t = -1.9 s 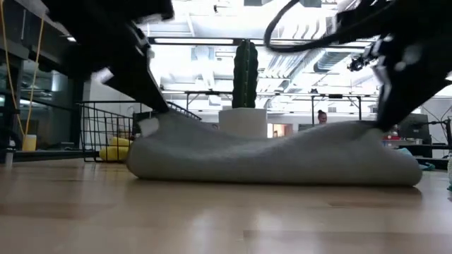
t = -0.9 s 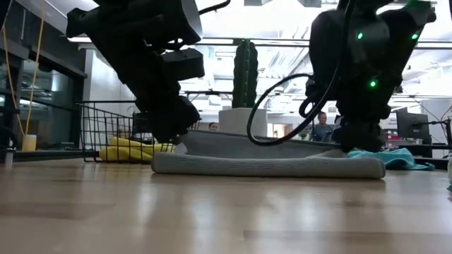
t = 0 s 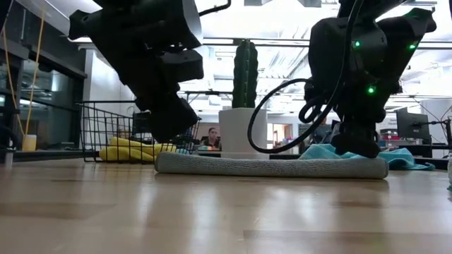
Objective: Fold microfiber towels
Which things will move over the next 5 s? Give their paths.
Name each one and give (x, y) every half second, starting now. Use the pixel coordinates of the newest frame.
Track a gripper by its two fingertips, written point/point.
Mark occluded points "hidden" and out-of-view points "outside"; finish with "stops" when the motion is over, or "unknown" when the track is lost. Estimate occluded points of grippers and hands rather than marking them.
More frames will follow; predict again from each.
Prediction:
black wire basket: (138, 131) (138, 131) (138, 131) (139, 131) (140, 131) (140, 131) (137, 132) (130, 132) stops
yellow microfiber towel: (137, 150) (137, 150) (137, 150) (137, 150) (139, 150) (139, 150) (137, 151) (130, 151) (128, 151) stops
robot's left gripper: (181, 116)/(184, 121) (178, 86)/(182, 93) (242, 79)/(245, 80) (197, 121)/(199, 120) (213, 122)/(214, 122) (237, 113)/(236, 113) (215, 135)/(213, 135) (196, 137)/(194, 135) (200, 137)/(202, 135) (199, 138)/(203, 137) (192, 149)/(196, 148)
robot's right gripper: (339, 153)/(340, 147) (353, 119)/(356, 104) (355, 101)/(360, 90) (355, 104)/(359, 94) (352, 103)/(356, 93) (350, 103)/(355, 94) stops

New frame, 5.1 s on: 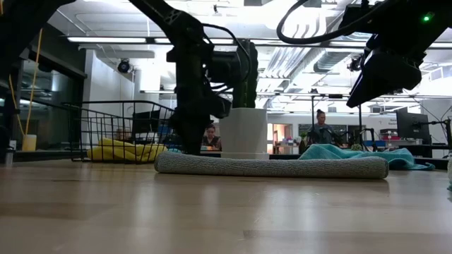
grey microfiber towel: (271, 166) (271, 166) (268, 163) (265, 159) (262, 156) (255, 161) (254, 162) (249, 162) stops
robot's left gripper: (190, 149)/(194, 148) (192, 148)/(193, 148) (194, 132)/(194, 132) (182, 120)/(182, 120) (161, 112)/(161, 112) (183, 104)/(183, 104) (190, 111)/(190, 111) stops
robot's right gripper: (349, 105)/(352, 96) (349, 105)/(352, 96) (348, 105)/(352, 96) (348, 105)/(352, 96) (347, 111)/(352, 102) (349, 114)/(353, 105) (329, 155)/(327, 144) (308, 170)/(304, 165) (303, 161)/(301, 161) (302, 169)/(302, 169) (300, 168)/(299, 168)

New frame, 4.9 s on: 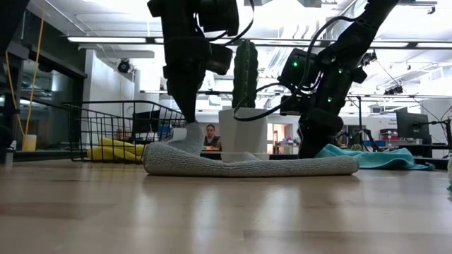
robot's right gripper: (300, 169)/(299, 169) (304, 157)/(304, 157) (296, 154)/(296, 154) (295, 160)/(296, 161) (297, 160)/(299, 162) (299, 166)/(301, 168) (298, 166)/(298, 166) (296, 165)/(298, 166) (299, 162)/(300, 163) stops

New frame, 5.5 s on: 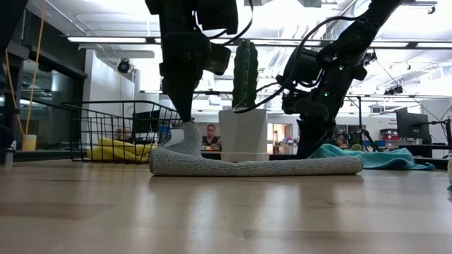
grey microfiber towel: (251, 163) (251, 160) (256, 147) (260, 150) (259, 157) (259, 160) (260, 164) stops
robot's left gripper: (185, 109)/(185, 109) (181, 101)/(181, 101) (184, 74)/(184, 74) (171, 95)/(171, 95) (169, 122)/(169, 122) (169, 122)/(169, 122) (167, 115)/(168, 117) (195, 85)/(193, 82) (182, 148)/(176, 154) (158, 161)/(149, 166) (171, 113)/(163, 113)
robot's right gripper: (299, 161)/(300, 162) (297, 147)/(297, 147) (318, 109)/(318, 109) (328, 117)/(328, 117) (325, 139)/(325, 139) (319, 140)/(319, 140) (310, 136)/(314, 134) (320, 116)/(320, 117) (316, 94)/(313, 101) (332, 103)/(323, 109) (330, 103)/(322, 109)

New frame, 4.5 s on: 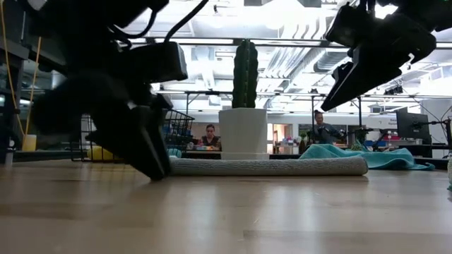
grey microfiber towel: (260, 166) (259, 166) (259, 166) (258, 167) (258, 168) (260, 169) (263, 161) (265, 155) (264, 160) (263, 163) (263, 165)
robot's left gripper: (158, 161)/(149, 166) (171, 113)/(163, 113) (176, 157)/(172, 160) (166, 163)/(162, 166) (162, 163)/(158, 166) (143, 168)/(139, 172) (104, 168)/(103, 168) (129, 117)/(129, 117) (154, 131)/(154, 131) (156, 141)/(155, 143) (139, 100)/(138, 104)
robot's right gripper: (332, 103)/(323, 109) (330, 103)/(322, 109) (331, 104)/(322, 111) (352, 157)/(336, 155) (360, 178)/(348, 173) (363, 178)/(363, 178) (406, 176)/(406, 176) (390, 131)/(390, 131) (361, 148)/(361, 148) (356, 145)/(353, 146) (363, 127)/(365, 129)

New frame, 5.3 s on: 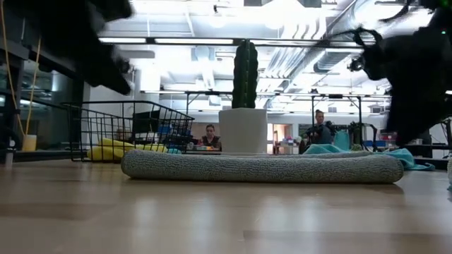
grey microfiber towel: (263, 167) (256, 167) (246, 167) (236, 167) (240, 167) (243, 166) (248, 163) (253, 161) (251, 156) (241, 152) (237, 154)
robot's left gripper: (131, 75)/(124, 62) (123, 78)/(114, 64) (126, 107)/(120, 98) (129, 141)/(126, 135) (142, 122)/(138, 110) (162, 143)/(161, 142) (151, 148)/(151, 148) (152, 160)/(152, 160) (154, 166)/(154, 166) stops
robot's right gripper: (387, 133)/(398, 145) (368, 148)/(387, 167) (345, 161)/(366, 183) (336, 170)/(349, 182) (350, 182)/(350, 182) (356, 183)/(356, 183) (361, 157)/(361, 157) (353, 149)/(353, 149) (314, 103)/(314, 103) (290, 88)/(290, 88) (261, 100)/(261, 100)

